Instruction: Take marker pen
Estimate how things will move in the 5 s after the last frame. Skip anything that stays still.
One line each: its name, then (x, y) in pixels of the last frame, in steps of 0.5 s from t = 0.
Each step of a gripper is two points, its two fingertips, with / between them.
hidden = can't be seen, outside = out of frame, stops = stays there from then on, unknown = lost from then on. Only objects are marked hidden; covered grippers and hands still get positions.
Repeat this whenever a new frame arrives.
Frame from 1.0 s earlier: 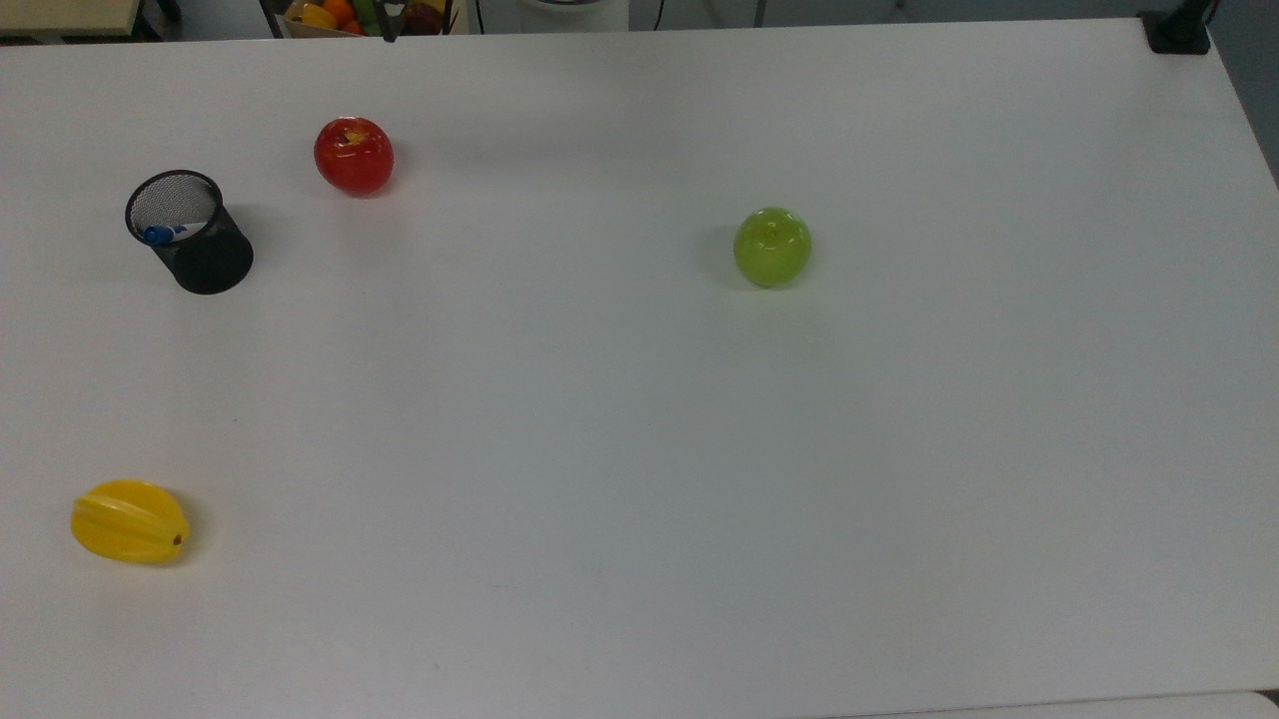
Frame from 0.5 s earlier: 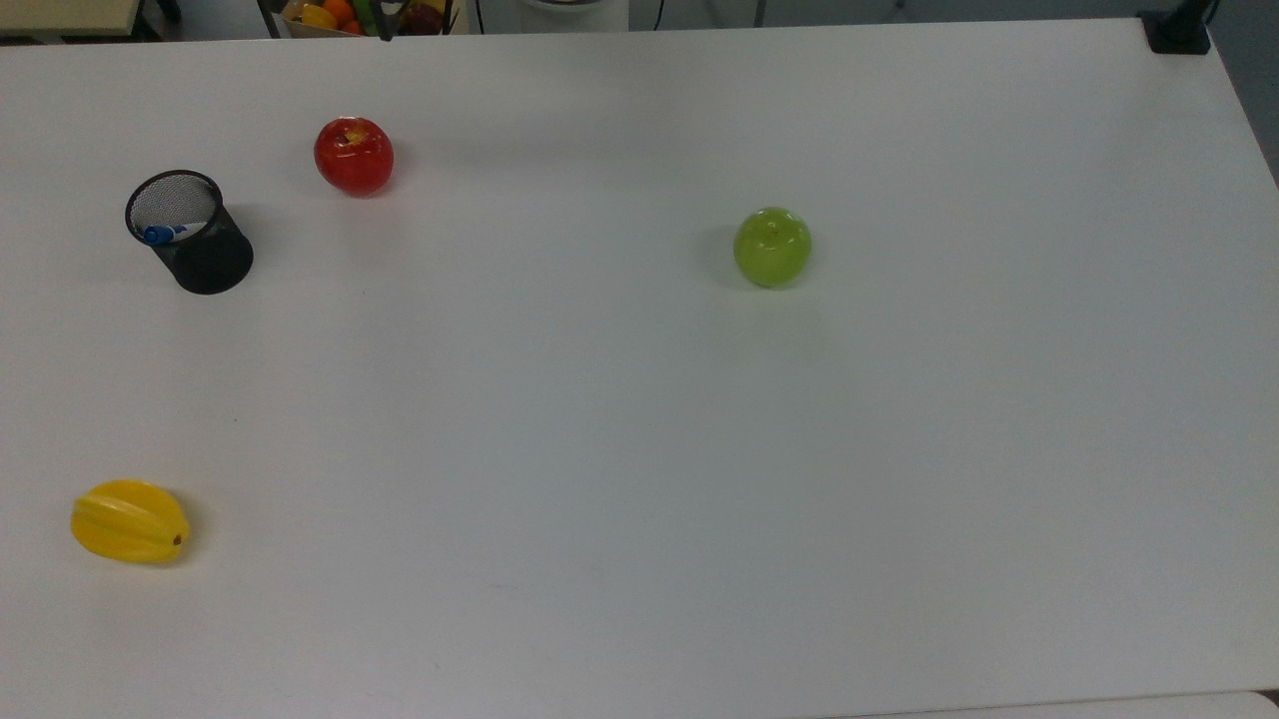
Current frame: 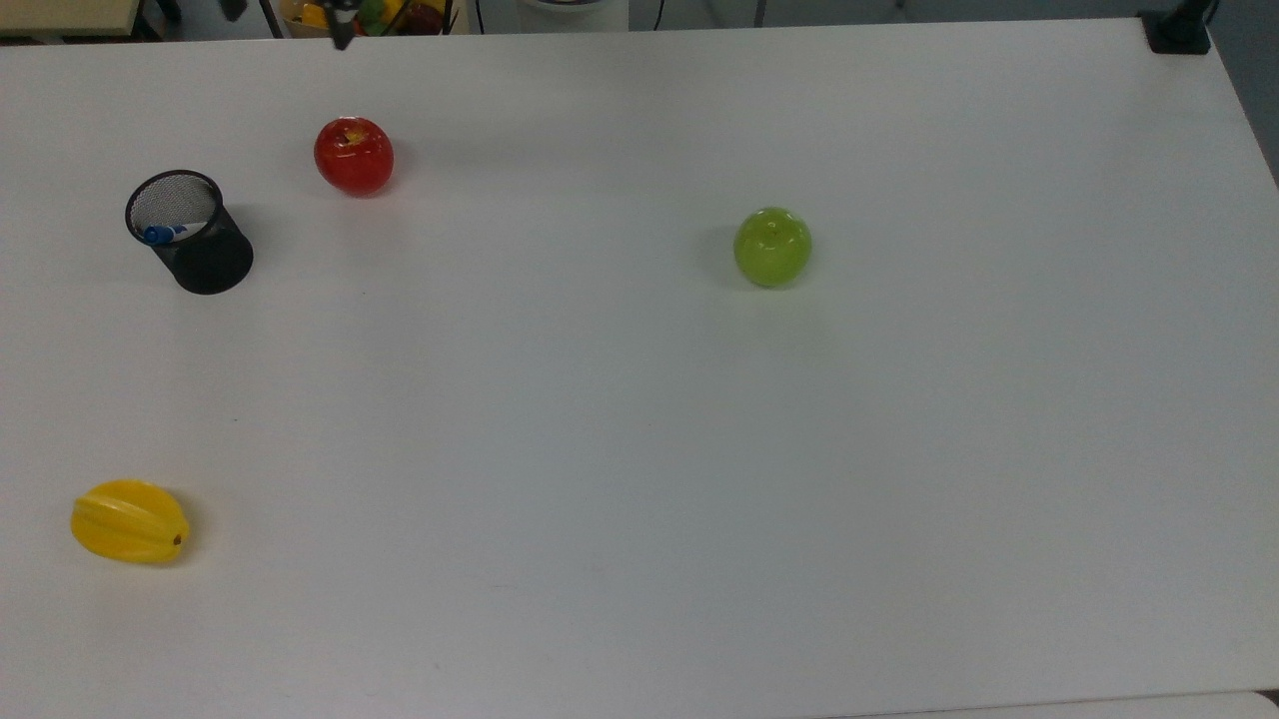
blue and white marker pen: (188, 234) (188, 234) (188, 234) (188, 234) (188, 234) (187, 234) (185, 234) (165, 221) (114, 189) (237, 148) (444, 144)
gripper: (246, 18)/(346, 43) (93, 77)/(187, 101) (64, 147)/(144, 165) (89, 210)/(155, 227) (115, 233)/(179, 248) (135, 244)/(170, 251) (141, 245)/(157, 248) (123, 236)/(139, 240) (59, 190)/(78, 193) (182, 153)/(200, 154) (402, 170)/(420, 171)

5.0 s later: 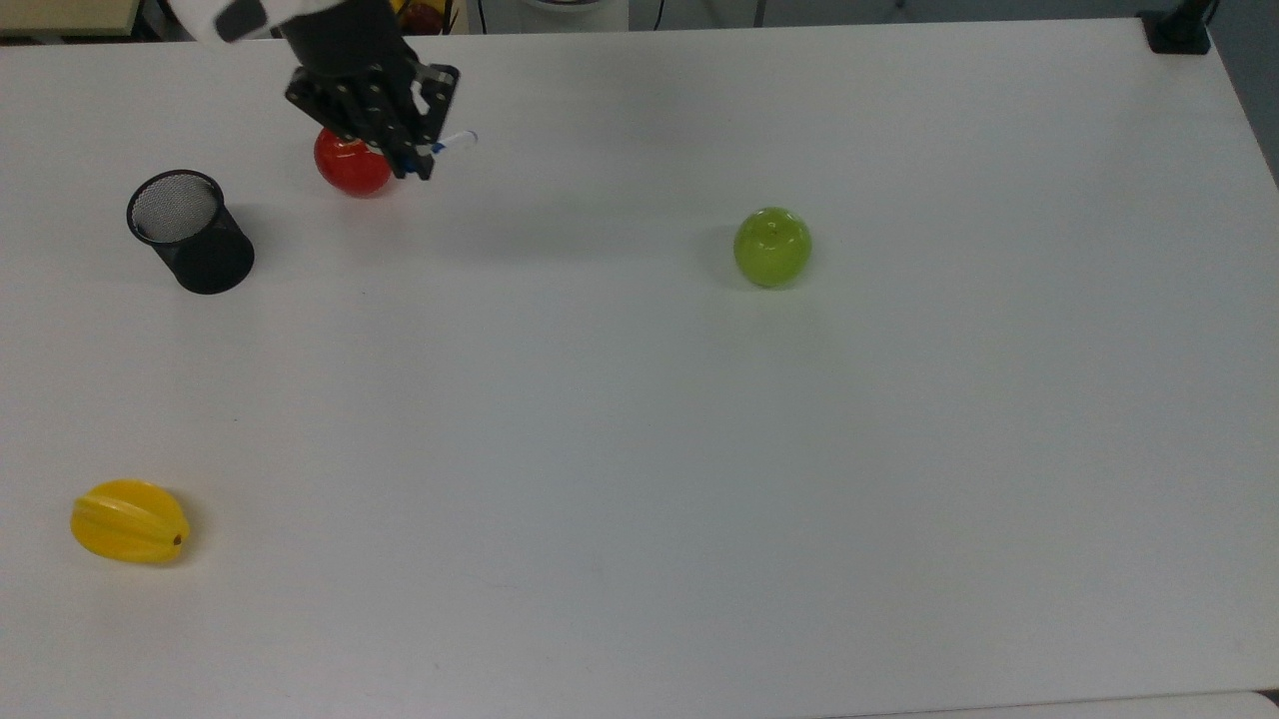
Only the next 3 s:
blue and white marker pen: (444, 144) (503, 182) (537, 202) (549, 253) stops
gripper: (401, 170)/(419, 170) (480, 222)/(497, 222) (531, 252)/(547, 252) (530, 272)/(565, 272) (499, 269)/(587, 271) (433, 197)/(527, 212) (344, 43)/(440, 65)

